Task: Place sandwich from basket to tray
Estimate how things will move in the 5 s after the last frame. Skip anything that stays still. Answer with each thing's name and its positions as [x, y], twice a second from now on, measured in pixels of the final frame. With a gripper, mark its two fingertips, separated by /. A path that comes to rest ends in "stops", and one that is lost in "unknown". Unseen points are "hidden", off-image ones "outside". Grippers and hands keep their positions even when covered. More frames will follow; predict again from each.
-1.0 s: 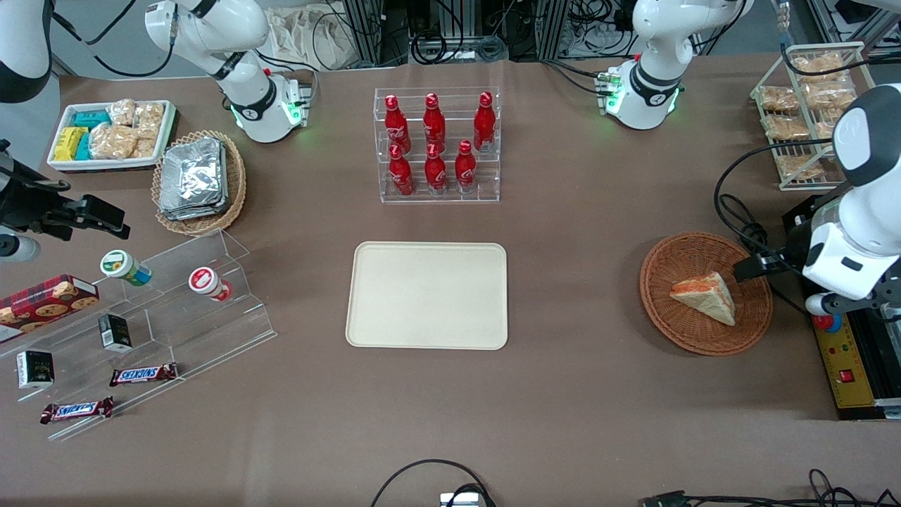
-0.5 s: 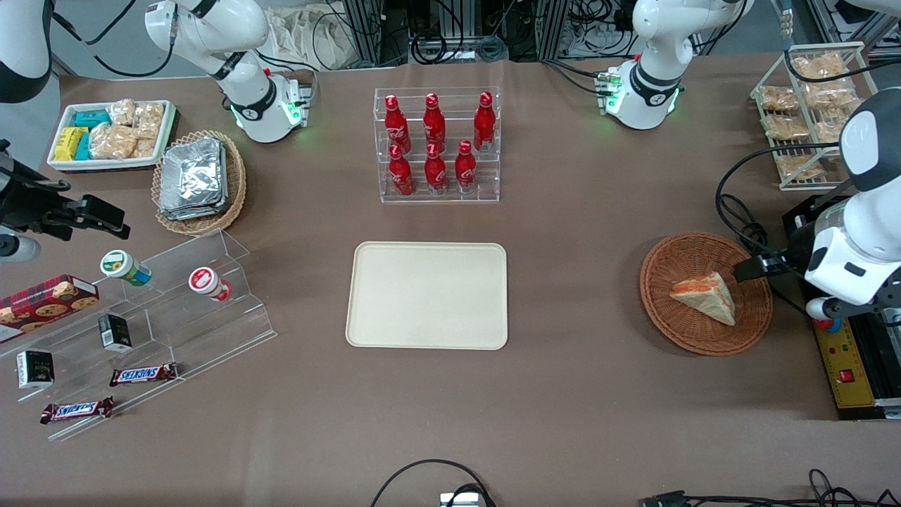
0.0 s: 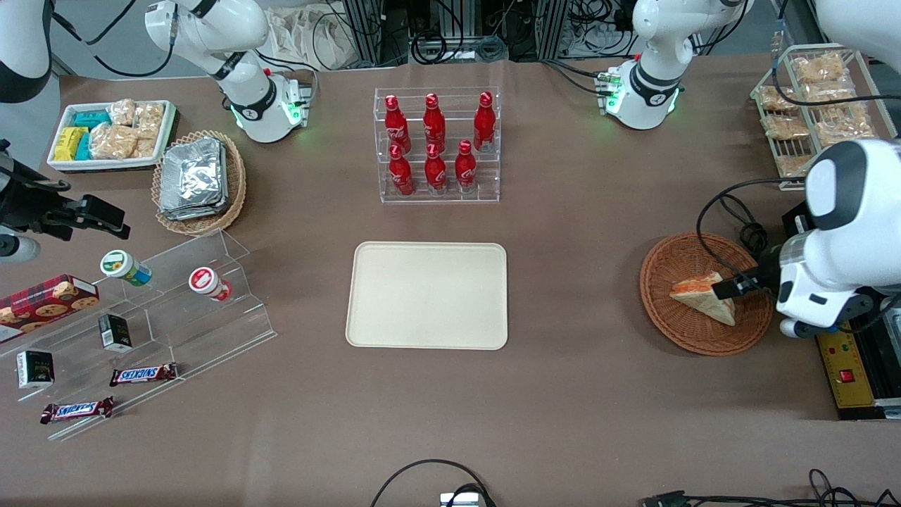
triangular sandwich: [707, 297] [707, 297] [707, 297] [707, 297] [707, 299] [709, 305] [700, 310] [637, 311] [574, 313] [516, 313] [485, 307]
gripper: [717, 289]/[759, 270] [704, 305]/[735, 276] [701, 310]/[729, 281] [703, 310]/[729, 281] [701, 307]/[725, 279] [698, 303]/[710, 289] [710, 305]/[721, 296] [725, 298]/[736, 295] [610, 286]/[621, 285] [503, 296]/[513, 295] [483, 295]/[492, 296]

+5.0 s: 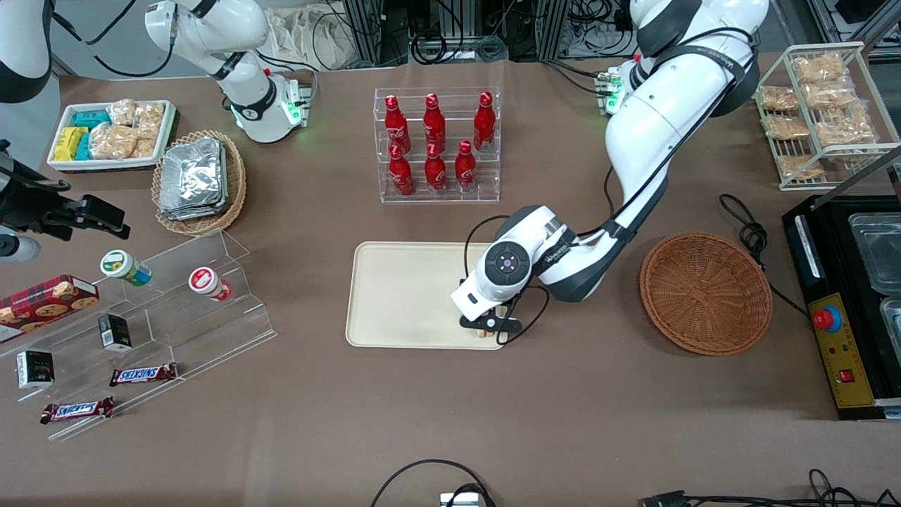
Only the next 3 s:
gripper: [483, 295]/[492, 296] [479, 293]/[493, 296] [473, 290]/[510, 295] [518, 265]/[558, 269] [557, 255]/[601, 255] [604, 258]/[651, 258] [710, 258]/[762, 264]

